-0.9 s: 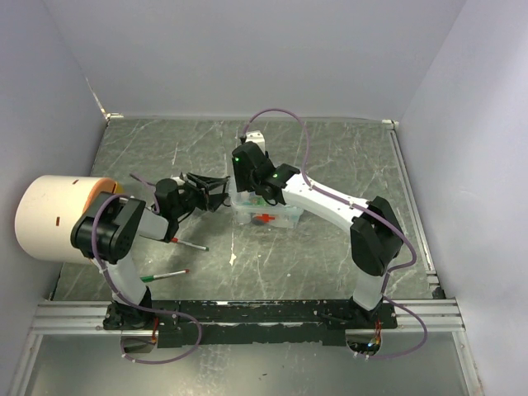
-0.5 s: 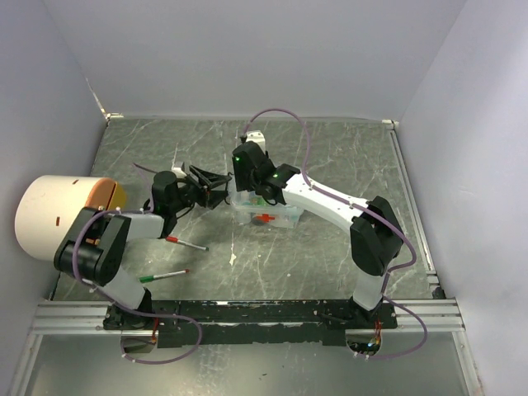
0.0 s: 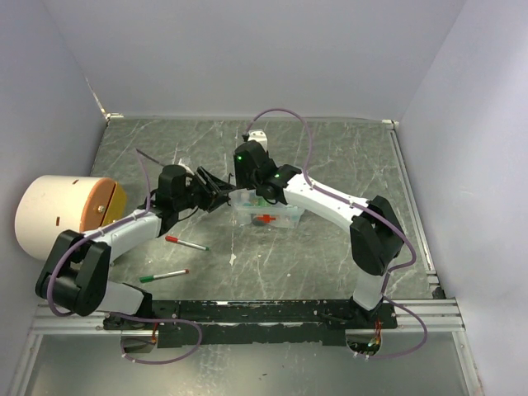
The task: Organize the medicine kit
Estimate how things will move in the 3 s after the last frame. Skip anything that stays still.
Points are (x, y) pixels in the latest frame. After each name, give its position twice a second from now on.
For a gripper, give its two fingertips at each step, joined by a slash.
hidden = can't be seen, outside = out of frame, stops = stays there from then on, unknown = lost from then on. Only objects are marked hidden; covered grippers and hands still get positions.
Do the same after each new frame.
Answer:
robot's left gripper: (229, 198)/(235, 188) (229, 199)/(236, 194) (231, 198)/(235, 197) (227, 199)/(239, 196) (198, 177)/(224, 173) (145, 180)/(176, 180) (110, 184)/(144, 183)
robot's right gripper: (240, 180)/(254, 178) (239, 179)/(252, 178) (238, 178)/(251, 177) (237, 177)/(250, 176) (250, 175)/(280, 174) (318, 194)/(352, 201) (373, 188)/(407, 202)

